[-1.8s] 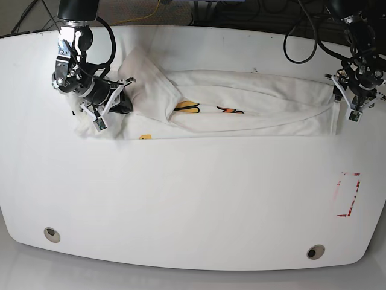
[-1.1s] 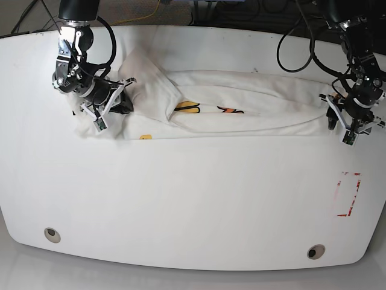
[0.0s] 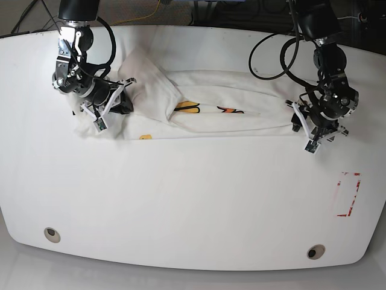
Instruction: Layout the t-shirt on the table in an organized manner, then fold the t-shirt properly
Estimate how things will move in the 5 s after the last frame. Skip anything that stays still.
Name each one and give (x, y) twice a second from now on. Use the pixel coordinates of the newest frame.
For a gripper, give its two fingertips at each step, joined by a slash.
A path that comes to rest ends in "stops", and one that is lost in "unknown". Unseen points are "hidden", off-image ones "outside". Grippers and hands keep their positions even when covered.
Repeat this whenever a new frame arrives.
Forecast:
robot's left gripper: (308, 140)/(295, 133) (308, 135)/(295, 128) (304, 133)/(290, 126) (303, 147)/(290, 139) (287, 148)/(282, 145) (282, 142)/(278, 139) (286, 134)/(281, 131) (291, 117)/(286, 114) (309, 125)/(304, 123) (312, 140)/(307, 137) (311, 127)/(307, 125)

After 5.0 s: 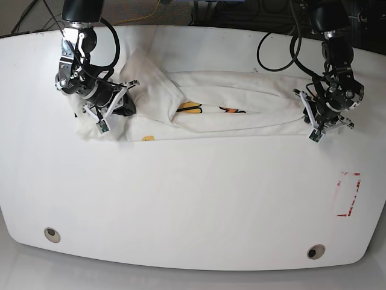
robot's left gripper: (311, 127)/(307, 125) (312, 102)/(307, 99) (335, 103)/(330, 100) (343, 119)/(338, 117) (331, 117)/(327, 115) (332, 107)/(327, 104) (330, 105)/(325, 103) (330, 105)/(325, 103) (330, 105)/(325, 103) (330, 105)/(325, 103) (332, 112)/(327, 110)
robot's right gripper: (132, 112)/(131, 112) (132, 112)/(131, 112) (132, 112)/(131, 112) (132, 112)/(131, 112) (132, 113)/(131, 113) (133, 113)/(131, 114) (142, 125)/(133, 129) (165, 145)/(160, 146) (178, 131)/(174, 132) (182, 105)/(178, 108) (176, 112)/(172, 115)

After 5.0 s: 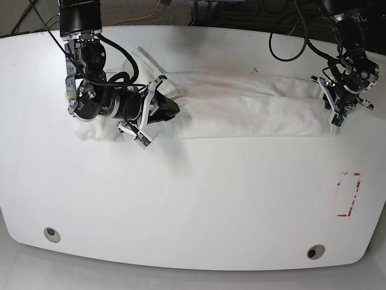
robot's left gripper: (332, 112)/(327, 110) (334, 122)/(329, 119) (352, 131)/(344, 128) (364, 135)/(345, 128) (361, 134)/(342, 128) (354, 122)/(337, 120) (345, 121)/(328, 119) (338, 120)/(321, 118) (324, 121)/(318, 120) (331, 118)/(328, 117) (324, 126)/(321, 125)
robot's right gripper: (176, 112)/(172, 115) (142, 127)/(138, 129) (141, 109)/(137, 111) (139, 104)/(136, 106) stops

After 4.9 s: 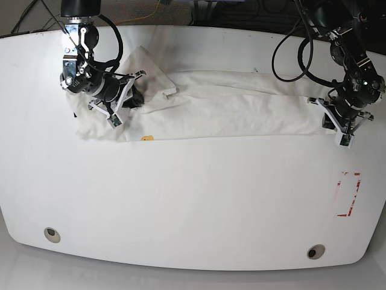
white t-shirt: (195, 103) (196, 103) (196, 103) (196, 103) (196, 103) (196, 103) (196, 103) (196, 103) (196, 103) (192, 103) (181, 103)
robot's left gripper: (327, 129)/(325, 129) (325, 128)/(319, 126) (363, 131)/(341, 126) (357, 127)/(332, 123) (347, 119)/(325, 118) (340, 119)/(318, 117) (334, 120)/(312, 119) (321, 120)/(311, 119) (318, 117)/(315, 117) (308, 127)/(305, 127) (273, 124)/(270, 123)

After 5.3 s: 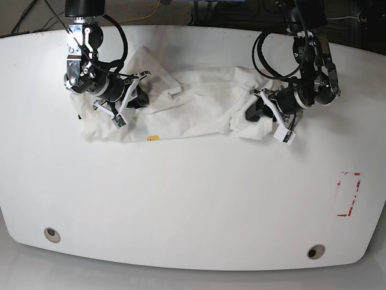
white t-shirt: (173, 102) (172, 101) (189, 107) (195, 111) (196, 114) (193, 115) (195, 116) (197, 118) (208, 120) (223, 121) (218, 121)
robot's left gripper: (252, 123)/(249, 122) (253, 122)/(250, 121) (298, 135)/(295, 134) (300, 137)/(297, 136) (298, 142)/(296, 141) (286, 139)/(283, 138) (298, 139)/(295, 138) (287, 129)/(284, 129) (324, 136)/(321, 135) (355, 140)/(352, 140) (340, 139)/(337, 138)
robot's right gripper: (146, 104)/(142, 106) (146, 104)/(142, 106) (149, 110)/(146, 112) (154, 113)/(151, 114) (157, 114)/(154, 115) (157, 115)/(155, 116) (158, 116)/(155, 117) (161, 118)/(159, 119) stops

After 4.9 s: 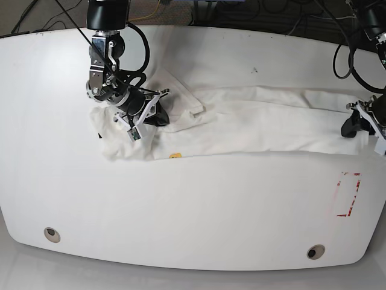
white t-shirt: (221, 121) (206, 120) (190, 120) (183, 120) stops
robot's left gripper: (347, 140)/(344, 139) (314, 140)/(312, 139) (274, 138)/(271, 136) (250, 132)/(247, 131) (239, 146)/(236, 145) (232, 141)/(229, 140) (222, 141)/(219, 140) (224, 144)/(213, 141) (203, 148)/(187, 140) (220, 170)/(203, 160) (267, 165)/(253, 157)

